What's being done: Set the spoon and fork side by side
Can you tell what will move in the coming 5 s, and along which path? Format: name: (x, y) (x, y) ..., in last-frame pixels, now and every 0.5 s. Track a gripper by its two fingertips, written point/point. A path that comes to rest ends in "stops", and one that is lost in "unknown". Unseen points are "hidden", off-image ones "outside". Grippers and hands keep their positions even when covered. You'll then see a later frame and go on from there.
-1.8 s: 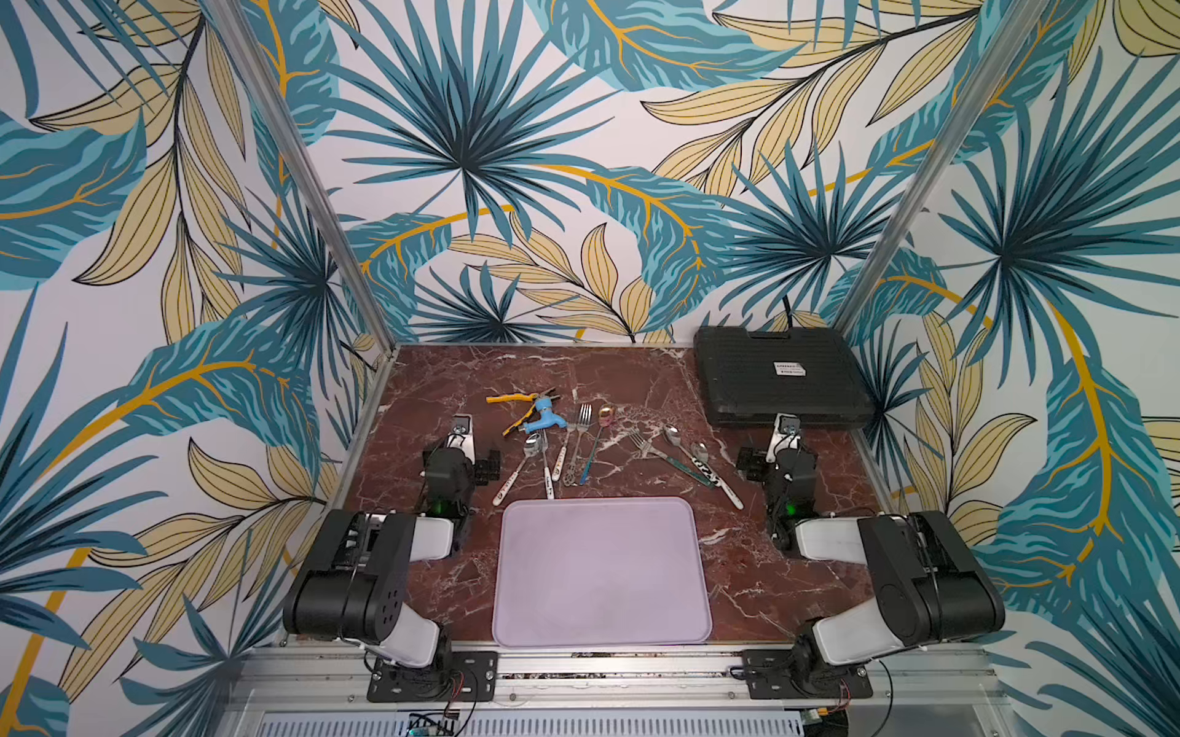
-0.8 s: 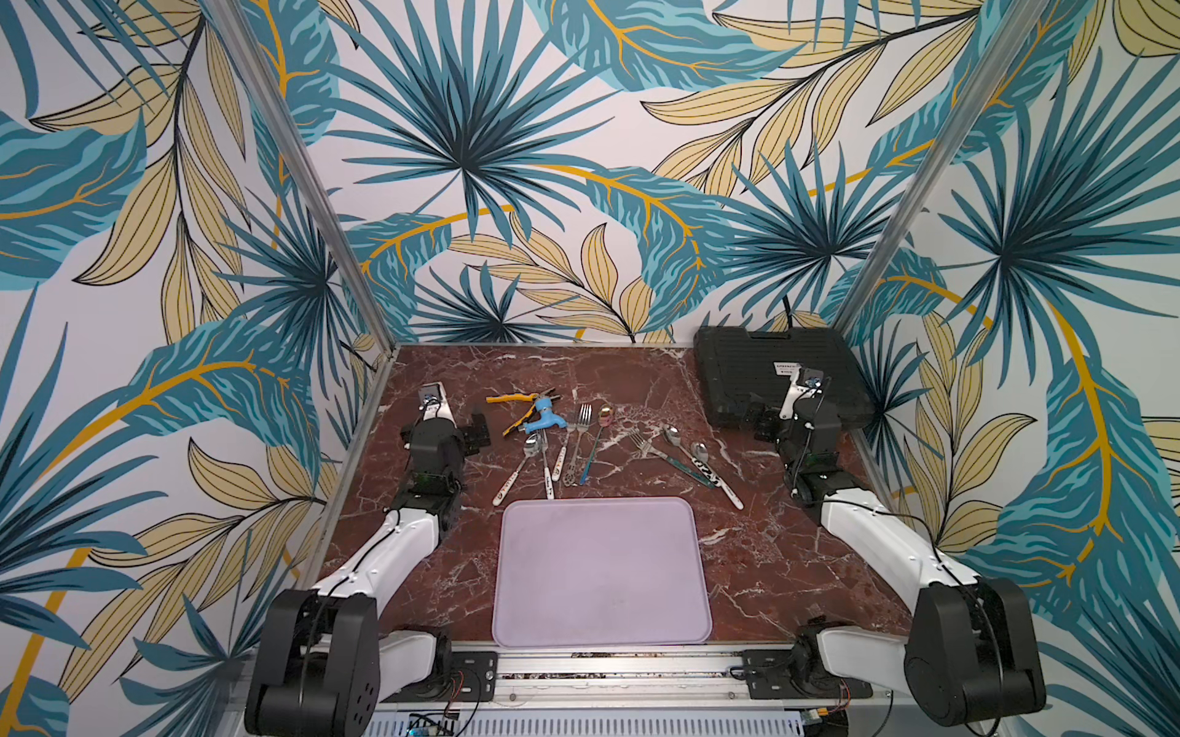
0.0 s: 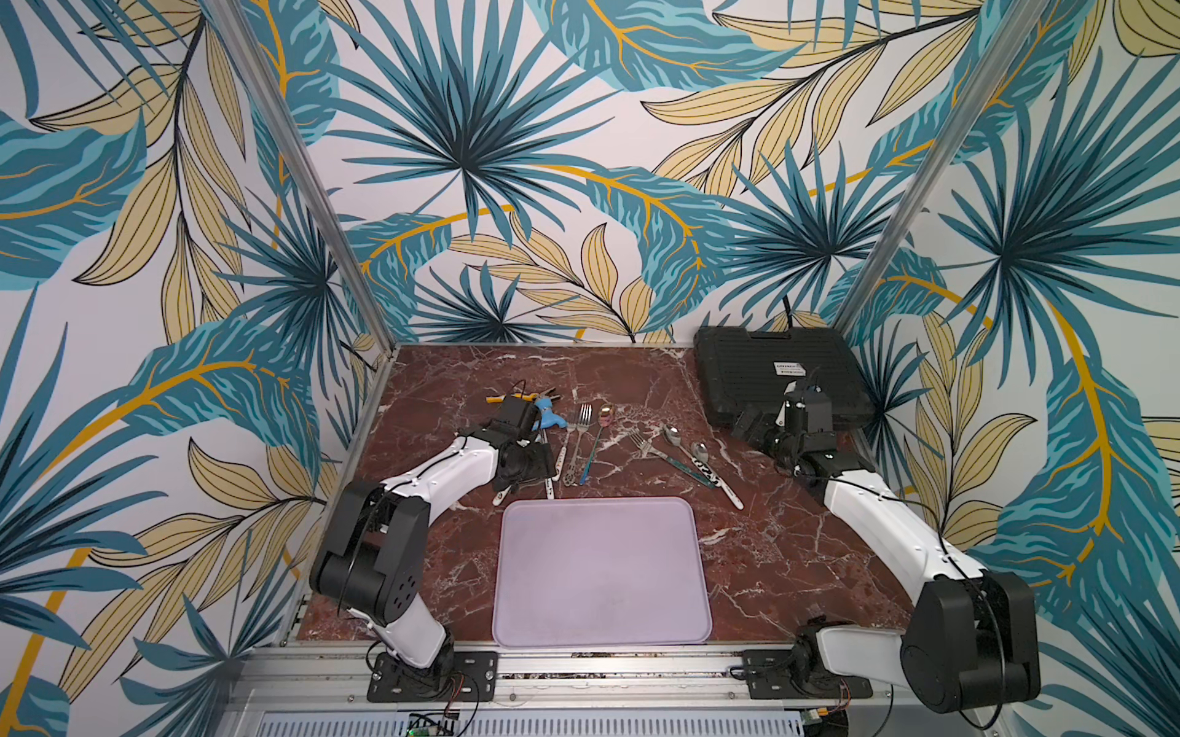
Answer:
fork with black-and-white handle: (546, 466) (546, 466) (543, 466) (543, 466) (544, 464) (549, 448) (542, 492) (530, 530) (519, 560) stops
robot's left gripper: (514, 478)/(550, 468) (526, 477)/(551, 471) (535, 483)/(549, 480) (539, 480)/(544, 479) (539, 475)/(544, 474) (547, 456)/(553, 456) (539, 497)/(545, 497) (518, 561)/(524, 561) (513, 583)/(519, 583) (505, 585)/(530, 584) (508, 537)/(543, 538)

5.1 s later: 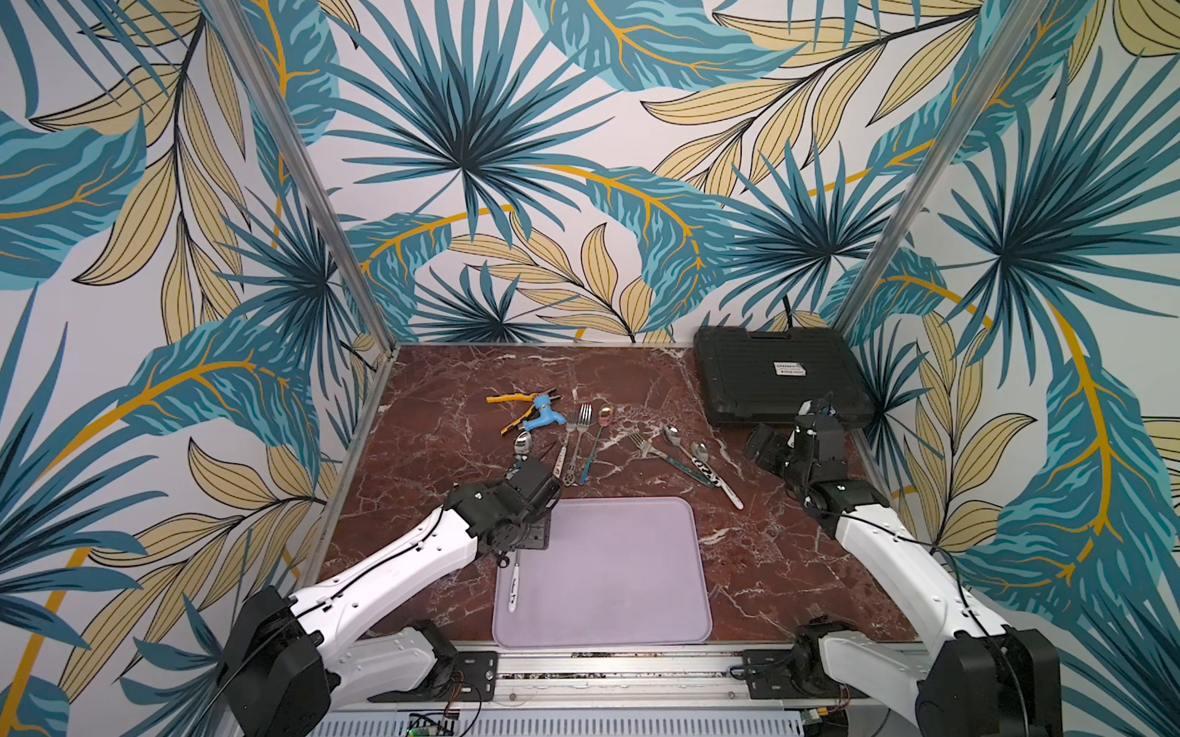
spoon with white floral handle: (511, 472) hidden hidden (514, 474) (511, 474) (514, 479) (529, 524) (536, 547) (538, 556) stops
robot's left gripper: (505, 527)/(540, 529) (504, 490)/(534, 492) (496, 491)/(520, 491) (508, 487)/(514, 487) (503, 487)/(508, 487) (520, 492)/(526, 492) (536, 541)/(542, 541) (539, 574)/(545, 574) (536, 577)/(543, 577) (531, 578)/(543, 578) (529, 558)/(553, 559)

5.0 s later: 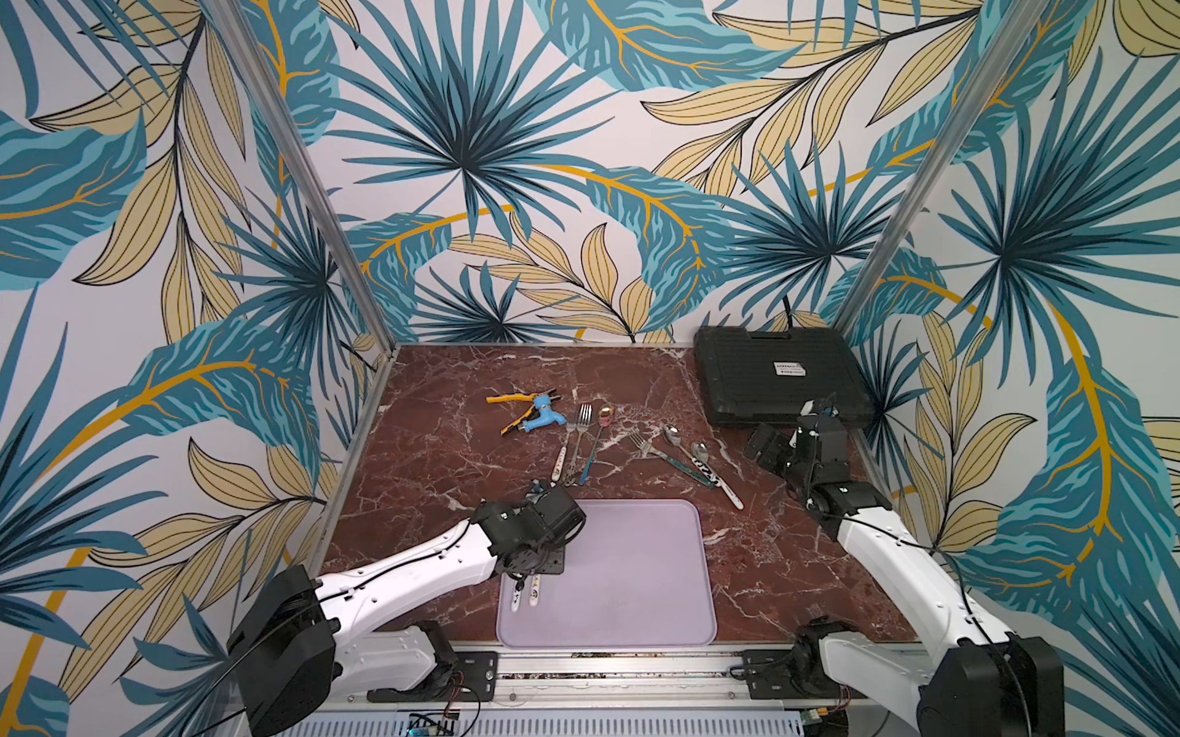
fork with white floral handle: (562, 451) (562, 451) (562, 451) (562, 451) (562, 451) (564, 437) (567, 470) (566, 515) (568, 551) stops
robot's left gripper: (531, 555)/(555, 555) (546, 509)/(569, 510) (554, 465)/(573, 466) (556, 458)/(569, 459) (559, 457)/(564, 458) (560, 439)/(566, 439) (567, 477)/(573, 478) (569, 533)/(575, 534) (565, 570)/(571, 571) stops

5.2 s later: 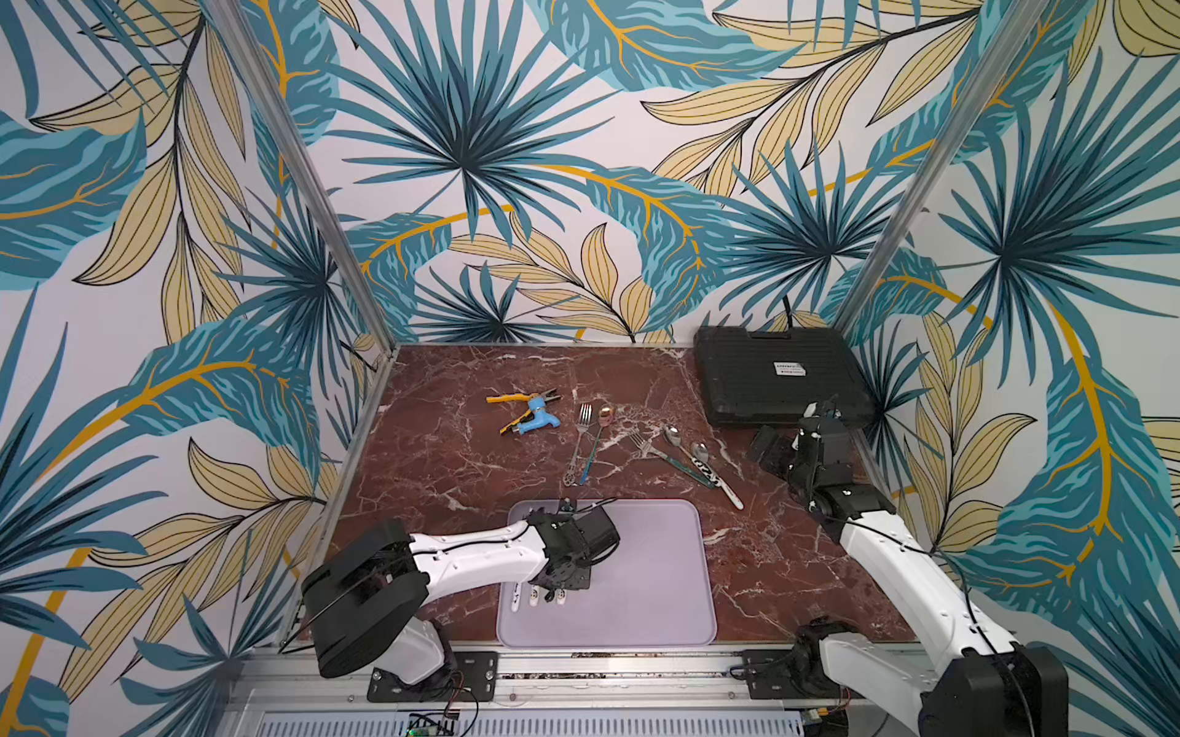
iridescent spoon: (596, 444) (596, 444) (596, 444) (596, 444) (596, 444) (595, 445) (594, 446) (594, 444) (595, 455) (592, 504) (589, 548)
robot's left gripper: (559, 573)/(572, 574) (555, 557)/(579, 559) (550, 503)/(579, 505) (581, 465)/(605, 469) (594, 453)/(614, 458) (591, 448)/(610, 452) (595, 447)/(604, 448) (598, 449)/(599, 449) (597, 441)/(598, 441) (592, 506)/(594, 506) (592, 554)/(594, 555)

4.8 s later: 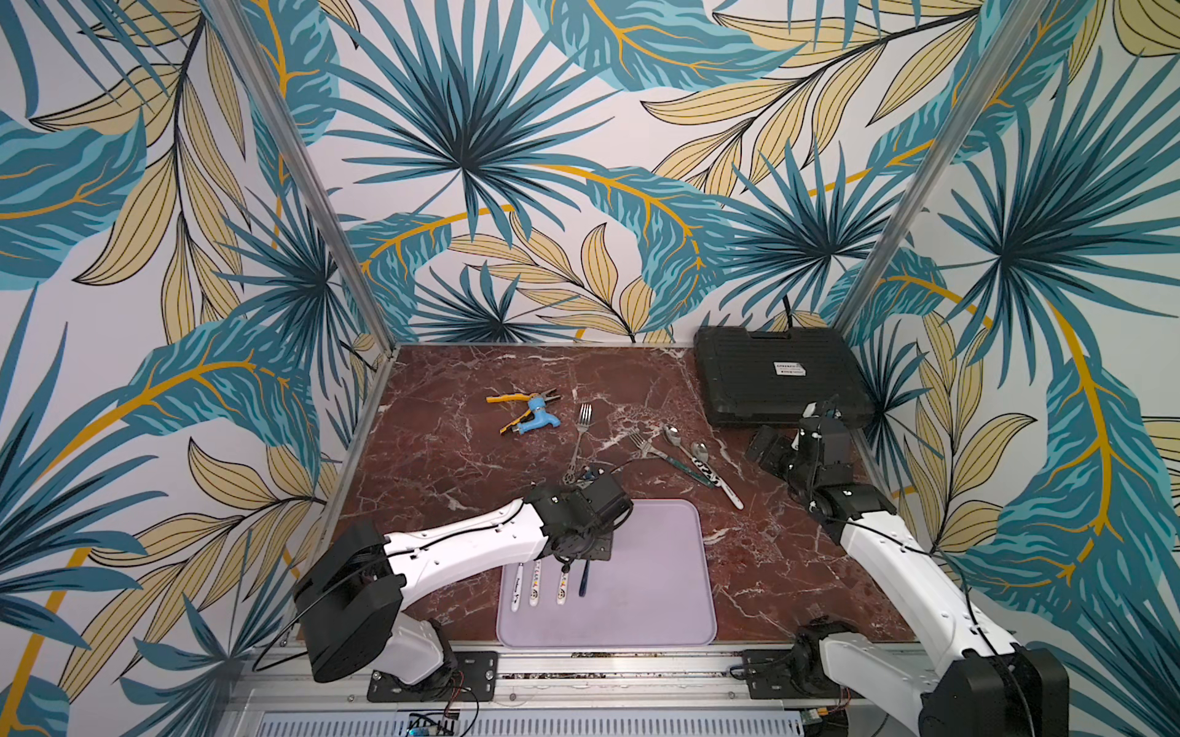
ornate silver fork: (577, 446) (577, 446) (577, 446) (577, 446) (577, 446) (577, 446) (577, 446) (577, 446) (578, 448) (594, 484) (610, 520)
robot's left gripper: (591, 542)/(593, 542) (590, 563)/(592, 563) (584, 562)/(586, 562) (576, 559)/(592, 560) (575, 509)/(597, 510) (570, 469)/(590, 470) (570, 451)/(589, 452) (577, 446)/(580, 446) (578, 446)/(580, 446) (600, 441)/(602, 441) (607, 516)/(609, 516)

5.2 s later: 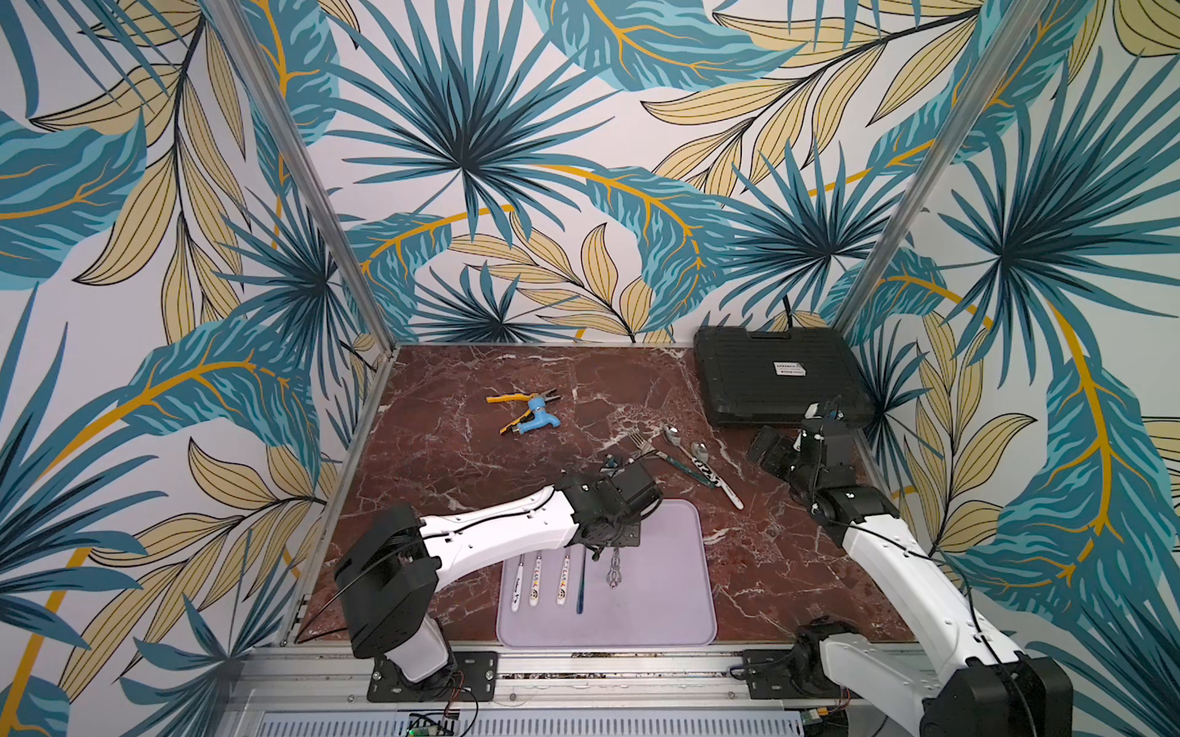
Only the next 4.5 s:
ornate silver fork: (616, 532) (616, 549) stops
robot's left gripper: (618, 530)/(620, 530) (618, 549)/(620, 549) (611, 554)/(613, 554) (591, 552)/(636, 553) (600, 543)/(649, 547) (596, 492)/(647, 493) (534, 466)/(583, 463) (514, 466)/(563, 463) stops
robot's right gripper: (756, 435)/(797, 457) (757, 434)/(798, 456) (757, 434)/(798, 456) (756, 435)/(797, 457) (751, 437)/(791, 457) (727, 446)/(759, 458) (682, 459)/(707, 458) (686, 463)/(701, 461) (695, 465)/(707, 463) (696, 470)/(700, 469)

